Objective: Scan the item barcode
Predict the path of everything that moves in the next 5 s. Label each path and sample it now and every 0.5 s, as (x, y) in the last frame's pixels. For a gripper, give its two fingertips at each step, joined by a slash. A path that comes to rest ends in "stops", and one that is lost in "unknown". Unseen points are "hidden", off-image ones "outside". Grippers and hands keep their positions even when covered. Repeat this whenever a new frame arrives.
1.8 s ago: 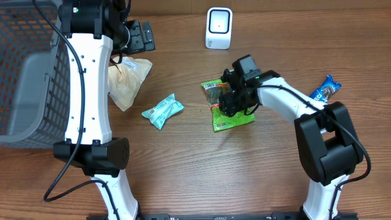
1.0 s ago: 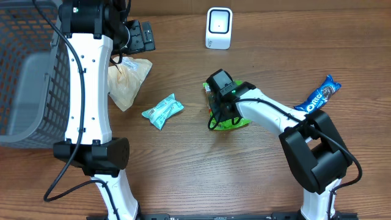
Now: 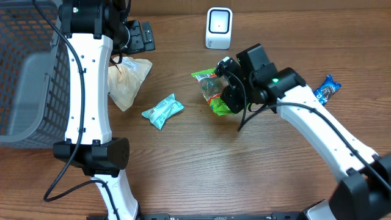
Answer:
green Haribo candy bag: (217, 90) (216, 78) (220, 75) (219, 75) (223, 84) (229, 96) (231, 101) (230, 103) (221, 105) (207, 108) (241, 107)
robot's right gripper: (223, 98)/(224, 97) (228, 87)/(228, 87) (232, 87)/(232, 87) (231, 87)/(231, 87) (229, 89)/(229, 89) (230, 101)/(230, 101) (223, 89)/(249, 91) (232, 91)/(253, 92) (223, 95)/(238, 97) (219, 101)/(219, 101) (240, 91)/(240, 91)

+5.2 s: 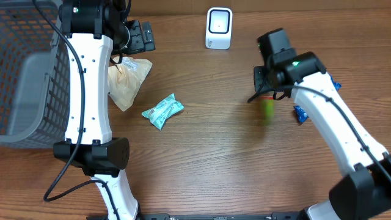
green Haribo candy bag: (267, 105) (209, 113) (209, 113) (204, 112) (196, 109) (202, 109) (245, 110) (269, 104) (266, 100) stops
robot's right gripper: (268, 80)/(268, 80) (229, 91)/(239, 86) (210, 104)/(236, 102) (213, 106)/(237, 120) (206, 108)/(216, 117) (216, 114)/(216, 114) (254, 100)/(254, 100) (260, 89)/(260, 89) (248, 94)/(259, 91) (273, 85)/(300, 79) (269, 93)/(288, 83)

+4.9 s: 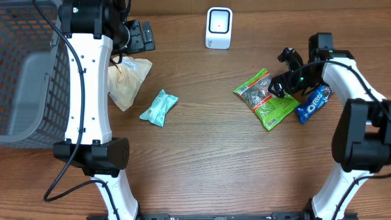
green Haribo candy bag: (266, 100) (265, 100) (255, 107) (260, 102) (248, 102) (226, 104) (222, 108) (220, 107) (215, 101) (213, 78) (211, 50)
robot's right gripper: (270, 91)/(290, 82) (266, 96)/(278, 91) (267, 104)/(267, 104) (272, 90)/(272, 90) (246, 94)/(246, 94) (204, 111)/(222, 104) (205, 87)/(232, 87) (218, 102)/(240, 109) (224, 101)/(229, 103) (226, 91)/(226, 91) (219, 41)/(219, 41)

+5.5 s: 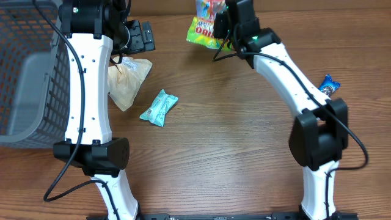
green Haribo candy bag: (210, 22) (206, 26) (202, 30) (210, 25) (242, 36) (292, 54) (310, 86) (323, 99) (330, 106) stops
robot's right gripper: (223, 19)/(223, 19) (219, 33)/(219, 33) (216, 34)/(216, 34) (225, 24)/(225, 24) (226, 40)/(226, 40) (314, 51)/(314, 51) (324, 84)/(325, 85) (296, 55)/(312, 68) (210, 74)/(227, 83) (176, 93)/(194, 100) (161, 102)/(175, 106)

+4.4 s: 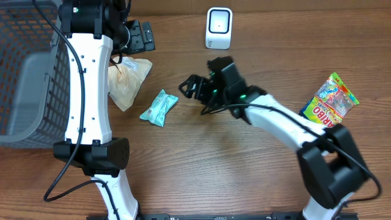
small teal packet: (159, 108) (159, 108) (159, 108) (159, 111) (197, 67) (226, 50) (228, 48) (229, 15) (228, 17) (219, 16) (222, 7)
robot's right gripper: (181, 88)/(199, 96) (163, 103)/(178, 108) (159, 104)/(171, 108) (164, 107)/(165, 107) (200, 64)/(200, 65) (231, 46)/(231, 46) (230, 43)/(231, 43) (231, 20)/(232, 20) (229, 27)/(229, 26) (219, 19)/(219, 19) (217, 0)/outside

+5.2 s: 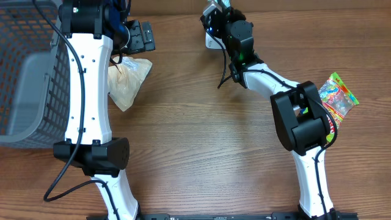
small teal packet: (224, 3) (218, 5) (222, 4) (212, 10) (209, 10) (210, 8) (206, 11) (213, 12) (233, 9) (235, 7) (219, 8)
robot's right gripper: (217, 0)/outside (217, 7)/(218, 7) (217, 5)/(217, 4) (208, 14)/(208, 13) (209, 15)/(209, 14) (210, 1)/(210, 1) (207, 14)/(207, 13) (185, 23)/(185, 23) (228, 7)/(228, 7) (221, 11)/(222, 11) (221, 7)/(221, 6)

